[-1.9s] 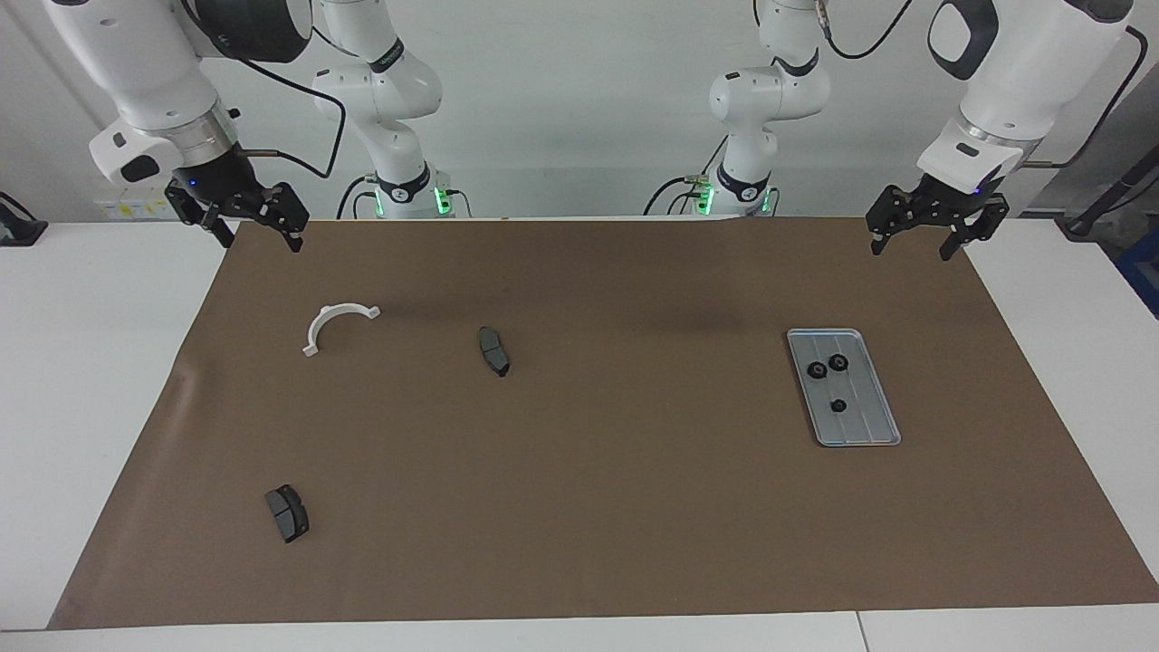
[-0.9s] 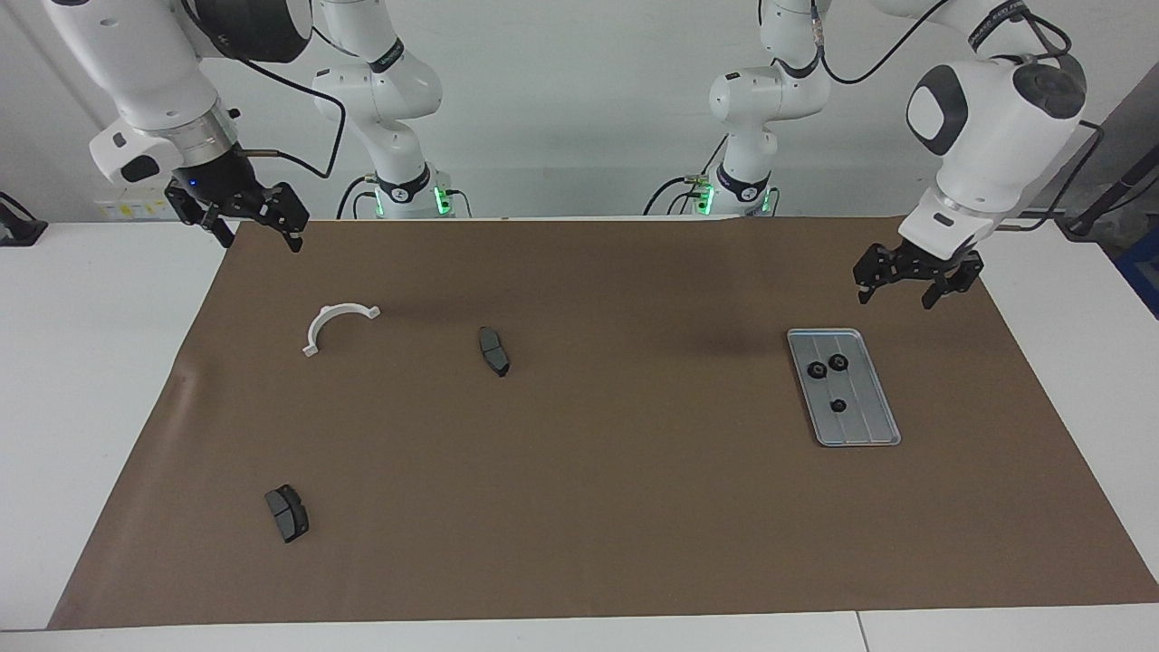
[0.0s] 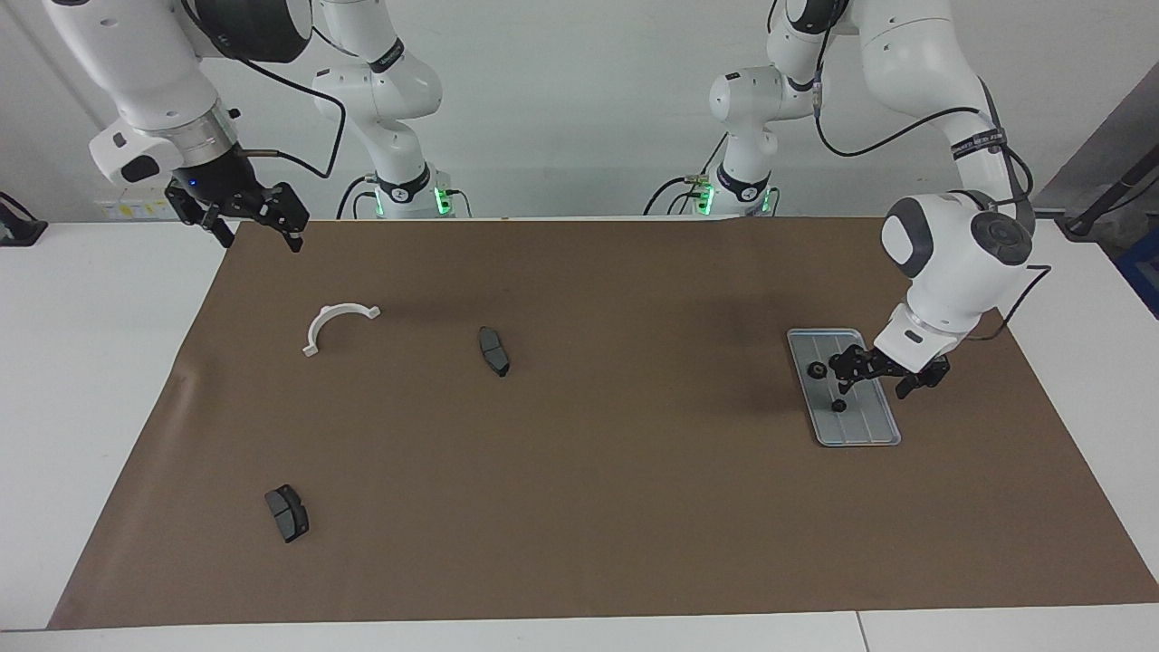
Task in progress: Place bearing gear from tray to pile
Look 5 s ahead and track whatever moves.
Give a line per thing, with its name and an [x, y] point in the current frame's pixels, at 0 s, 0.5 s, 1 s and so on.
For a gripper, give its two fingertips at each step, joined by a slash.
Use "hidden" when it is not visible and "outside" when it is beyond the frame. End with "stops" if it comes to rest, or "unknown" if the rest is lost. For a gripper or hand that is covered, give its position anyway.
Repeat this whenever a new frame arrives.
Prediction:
small black bearing gear: [838, 404] [838, 404] [838, 404] [838, 404] [838, 404] [838, 404] [844, 407] [786, 406] [675, 380] [609, 373] [602, 378]
robot's left gripper: [849, 390]/[902, 393] [836, 408]/[888, 412] [828, 409]/[874, 413] [826, 407]/[862, 409] [831, 406]/[854, 408] [835, 406]/[848, 407] [841, 408]/[854, 408] [812, 410]/[825, 409] [661, 382]/[674, 380] [594, 364]/[608, 363] [587, 370]/[630, 369]

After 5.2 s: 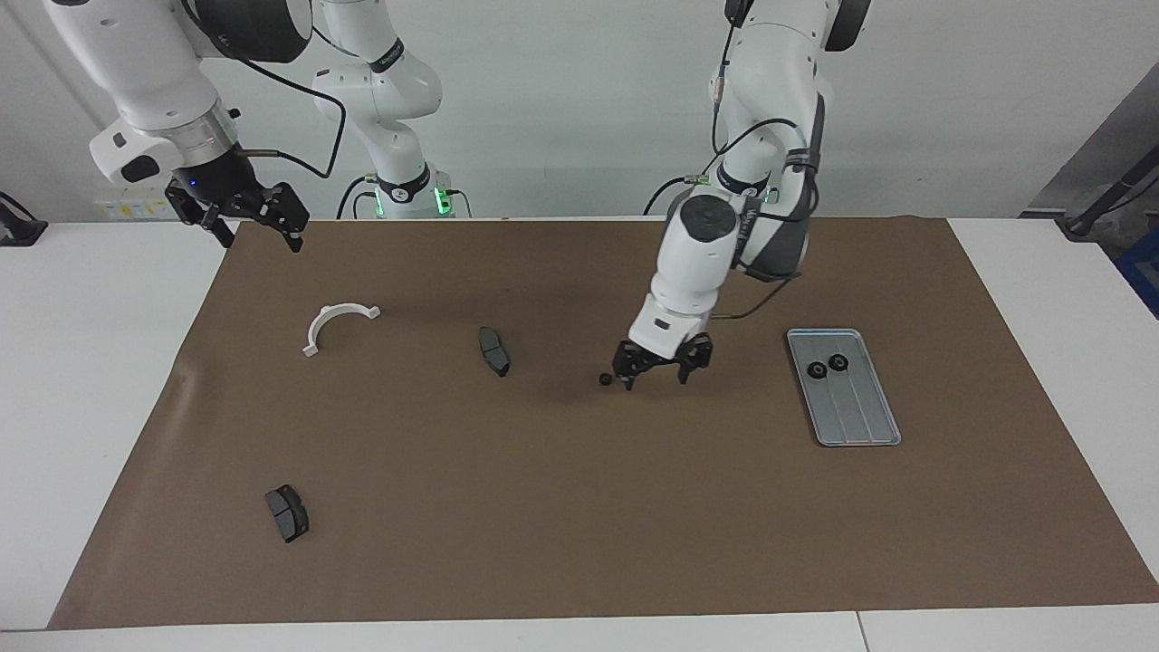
large black bearing gear: [838, 362] [838, 362] [838, 362] [838, 362] [838, 362] [838, 362] [838, 363] [838, 365] [840, 372] [847, 385] [840, 398]
robot's left gripper: [632, 388]/[682, 382] [815, 403]/[865, 397] [833, 379]/[882, 379] [833, 372]/[873, 358] [839, 388]/[862, 360] [838, 387]/[852, 357] [837, 384]/[844, 358] [839, 381]/[843, 362] [841, 379]/[843, 366] [858, 390]/[860, 377] [846, 405]/[850, 392]
robot's right gripper: [231, 242]/[295, 246] [231, 242]/[295, 246] [231, 242]/[295, 246] [231, 242]/[295, 246] [231, 242]/[295, 246] [231, 241]/[295, 246] [305, 268]/[368, 268] [492, 324]/[547, 324] [569, 373]/[619, 377] [582, 378]/[629, 380] [587, 379]/[620, 381]

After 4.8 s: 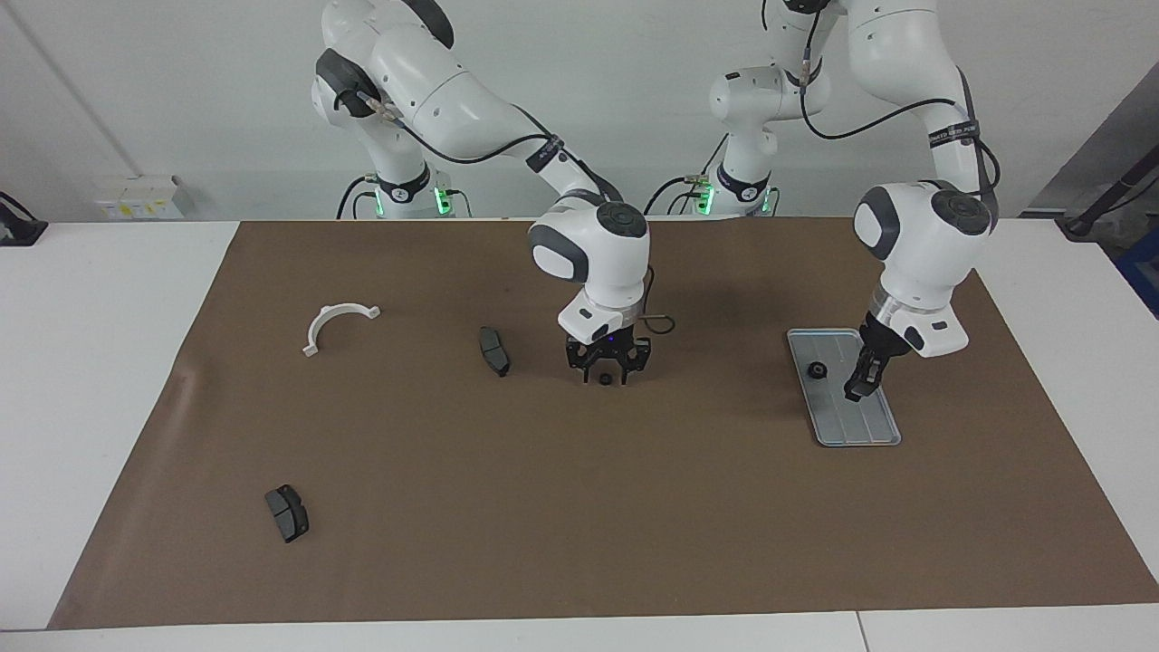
small black bearing gear: [605, 379] [605, 379] [605, 379] [591, 380] [498, 389] [378, 411] [333, 429] [326, 438] stops
large black bearing gear: [853, 393] [827, 402] [802, 402] [775, 399] [713, 389] [629, 380] [588, 374] [576, 368] stops
robot's left gripper: [856, 399]/[859, 386] [829, 408]/[835, 395] [805, 409]/[813, 397] [791, 407]/[802, 397] [718, 395]/[735, 390] [610, 385]/[628, 384] [577, 375]/[595, 376] [556, 362]/[597, 364] [680, 396]/[731, 390] [768, 377]/[819, 376] [812, 373]/[860, 372]
robot's right gripper: [587, 380]/[622, 382] [586, 378]/[618, 380] [595, 378]/[615, 379] [599, 380]/[611, 381] [505, 382]/[519, 383] [361, 411]/[375, 409] [327, 425]/[340, 423] [318, 437]/[334, 435] [296, 430]/[352, 422] [396, 391]/[452, 391] [507, 358]/[561, 361]

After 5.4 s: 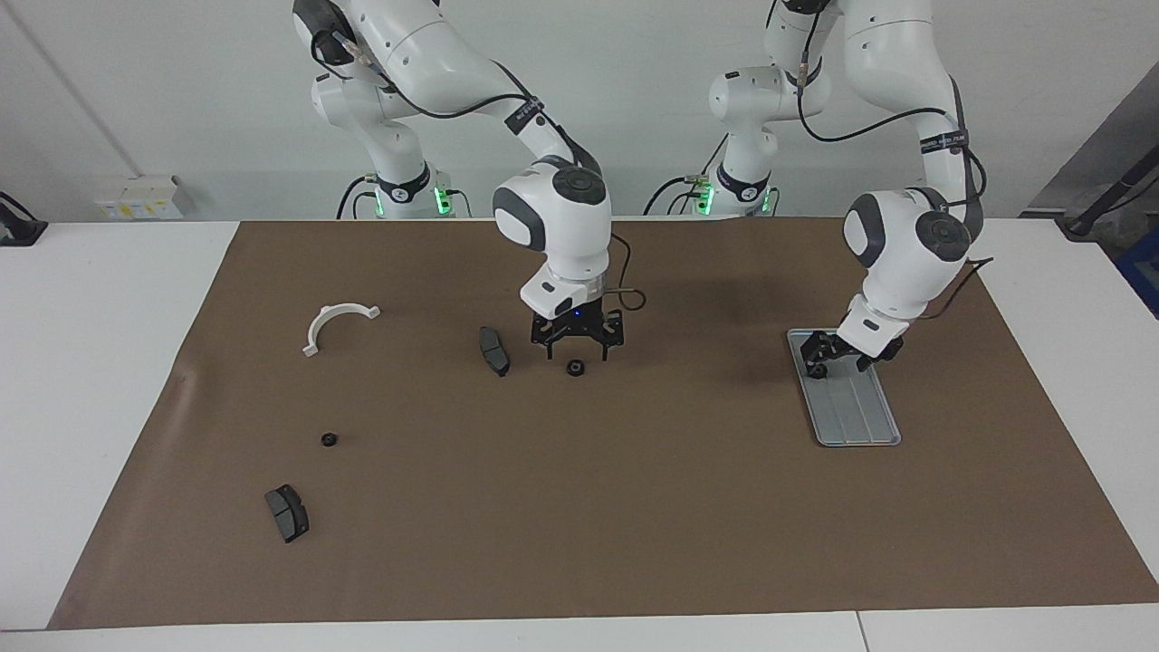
large black bearing gear: [576, 368] [576, 368] [576, 368] [576, 368] [576, 368] [561, 369] [473, 364] [377, 372] [356, 376] stops
large black bearing gear: [817, 369] [817, 369] [817, 369] [817, 369] [817, 369] [818, 371] [816, 380] [701, 381] [613, 376] [594, 383] [594, 386]
robot's left gripper: [814, 371]/[862, 369] [812, 371]/[849, 369] [810, 371]/[843, 368] [808, 371]/[836, 370] [809, 373]/[830, 371] [811, 373]/[828, 372] [813, 383]/[831, 382] [698, 384]/[717, 384] [594, 380]/[612, 381] [585, 382]/[633, 383] [783, 358]/[835, 348]
robot's right gripper: [551, 356]/[601, 358] [555, 372]/[603, 372] [561, 364]/[606, 364] [559, 368]/[594, 368] [568, 368]/[588, 368] [563, 370]/[581, 370] [456, 363]/[477, 364] [360, 373]/[380, 370] [345, 380]/[365, 377] [336, 381]/[373, 375] [334, 379]/[389, 372]

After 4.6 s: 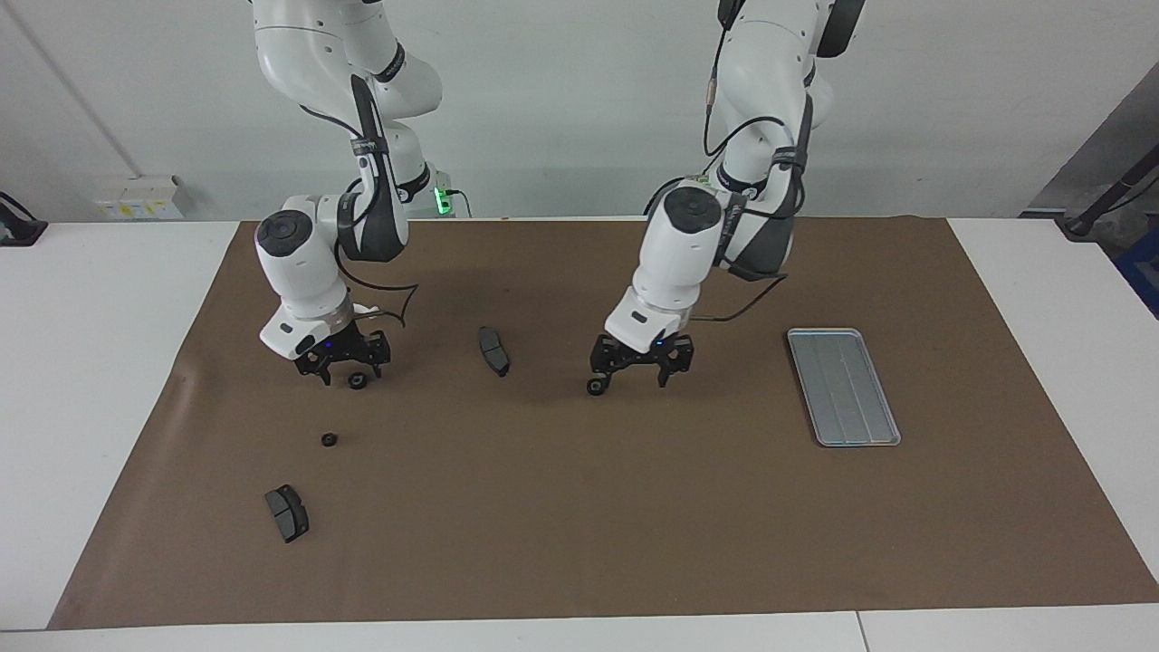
large black bearing gear: [594, 386] [594, 386] [594, 386] [594, 386] [594, 386] [594, 386] [597, 386] [536, 387] [467, 389] [402, 415] [395, 418]
robot's left gripper: [609, 385]/[660, 384] [816, 340]/[867, 329] [878, 268]/[932, 257] stops
robot's right gripper: [330, 381]/[376, 375] [351, 376]/[407, 369] [464, 371]/[520, 367] [563, 383]/[615, 385] [575, 388]/[623, 389] [580, 388]/[615, 388] [590, 389]/[608, 390] [577, 387]/[595, 389] [465, 388]/[486, 390] [391, 416]/[410, 416] [382, 420]/[401, 420]

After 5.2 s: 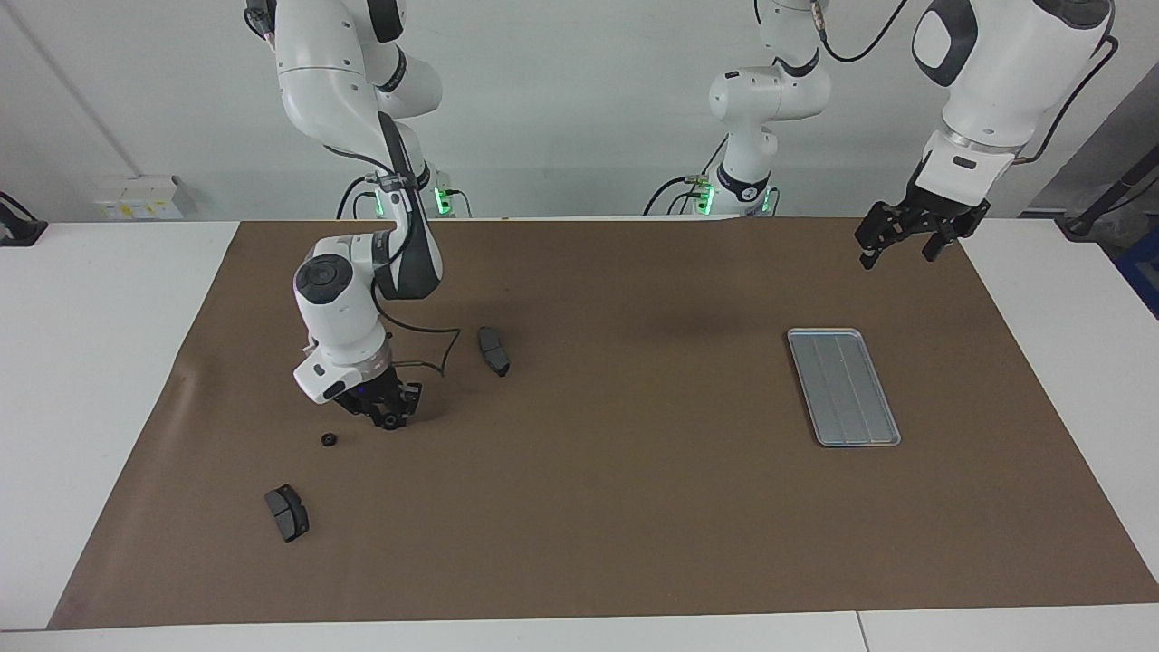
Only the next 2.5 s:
robot's right gripper: [379, 422]/[402, 422] [341, 412]/[396, 413] [306, 362]/[366, 364] [241, 260]/[303, 265] [247, 240]/[309, 245] [247, 238]/[310, 243]

